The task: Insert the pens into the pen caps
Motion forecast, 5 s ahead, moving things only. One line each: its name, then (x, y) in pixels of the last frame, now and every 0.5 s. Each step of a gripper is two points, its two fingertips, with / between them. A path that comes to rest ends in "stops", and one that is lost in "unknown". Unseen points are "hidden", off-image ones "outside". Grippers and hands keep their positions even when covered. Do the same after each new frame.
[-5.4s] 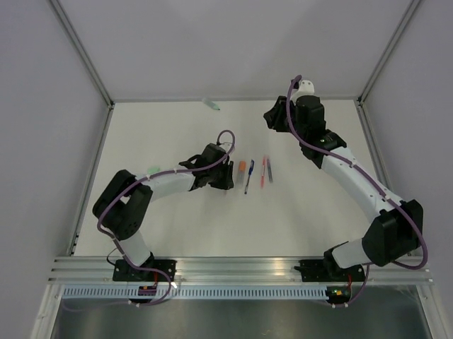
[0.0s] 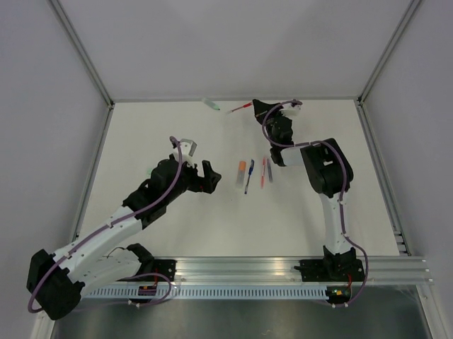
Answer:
green highlighter: (211, 105) (212, 106) (213, 107) (215, 108) (216, 109) (217, 110) (218, 111) (220, 112) (221, 113) stops
red pen: (240, 107) (241, 110) (241, 113) (242, 116) (243, 119) (244, 122) (244, 125) (245, 128) (246, 131) (247, 134) (247, 136)
robot's left gripper: (198, 169)/(220, 175) (187, 171)/(208, 176) (185, 170)/(205, 175) (185, 171)/(205, 177) (189, 174)/(208, 180) (188, 173)/(207, 179) (187, 172)/(205, 178) (187, 173)/(205, 178) (191, 175)/(208, 182) (193, 176)/(210, 183) (188, 172)/(208, 176)
robot's right gripper: (255, 101)/(255, 101) (249, 98)/(249, 98) (237, 100)/(237, 100) (234, 97)/(234, 97) (230, 98)/(230, 98) (214, 105)/(214, 105) (225, 102)/(225, 102) (231, 97)/(231, 97) (227, 103)/(227, 103) (213, 108)/(213, 108) (203, 112)/(203, 112)

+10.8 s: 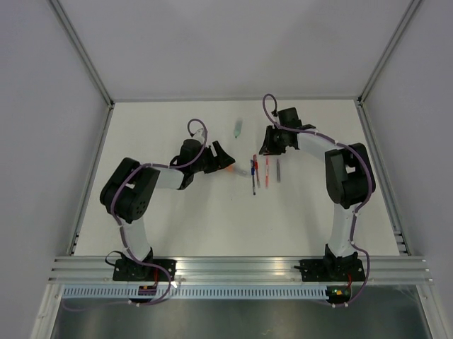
green highlighter: (238, 128) (238, 128) (238, 128) (238, 128) (238, 128) (238, 128) (238, 128) (238, 128) hidden hidden (201, 177)
robot's left gripper: (222, 164)/(234, 160) (230, 155)/(241, 151) (227, 161)/(227, 161) (230, 165)/(230, 165) (231, 168)/(231, 168) (232, 171)/(232, 171) (213, 162)/(220, 161) (206, 168)/(220, 168) (197, 169)/(212, 171) (181, 170)/(197, 176) (158, 181)/(176, 191)
robot's right gripper: (261, 153)/(264, 153) (249, 151)/(249, 151) (244, 163)/(244, 163) (240, 172)/(240, 172) (242, 169)/(242, 169) (246, 167)/(246, 167) (236, 117)/(246, 118) (236, 129)/(247, 129) (238, 130)/(242, 130) (212, 158)/(216, 158) (196, 170)/(212, 173)

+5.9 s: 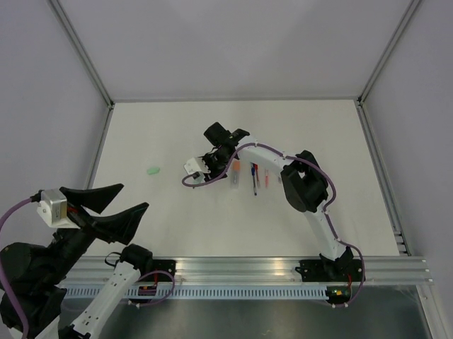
green highlighter: (199, 177) (199, 177) (200, 183) (201, 188) (204, 193) (205, 186) (207, 176) (209, 165) (211, 159) (214, 152) hidden
robot's left gripper: (123, 183)/(146, 199) (125, 187)/(148, 201) (127, 189)/(149, 203) (124, 195)/(146, 211) (125, 195)/(147, 210) (133, 195)/(153, 208) (151, 184)/(170, 193) (169, 155)/(187, 154) (170, 130)/(180, 121) (193, 156)/(201, 146) (202, 153)/(210, 145)
robot's right gripper: (211, 182)/(205, 171) (201, 183)/(194, 173) (205, 183)/(199, 174) (207, 196)/(203, 187) (205, 198)/(204, 190) (212, 188)/(211, 180) (213, 182)/(213, 178) (215, 173)/(217, 169) (222, 167)/(224, 165) (219, 157)/(221, 155) (215, 164)/(218, 161)

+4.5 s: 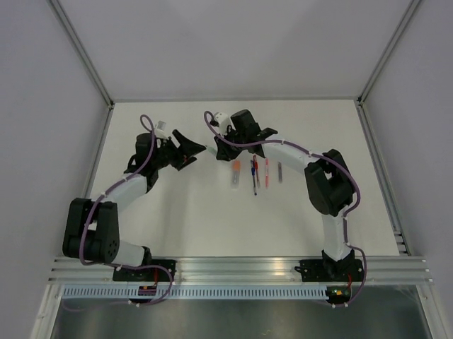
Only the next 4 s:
green highlighter: (214, 152) hidden hidden hidden (217, 162) (213, 160) (231, 143) (237, 147) (238, 144)
robot's left gripper: (195, 157)/(204, 147) (202, 153)/(210, 145) (211, 152)/(213, 151) (219, 150)/(219, 150) (222, 154)/(223, 154) (214, 141)/(223, 144) (169, 132)/(181, 117) (157, 170)/(163, 149) (156, 179)/(159, 162)
robot's right gripper: (219, 157)/(221, 155) (215, 164)/(217, 162) (209, 159)/(211, 157) (215, 164)/(216, 161) (215, 167)/(215, 166) (216, 171)/(217, 170) (231, 156)/(233, 155) (237, 159)/(239, 158) (239, 157)/(241, 156)

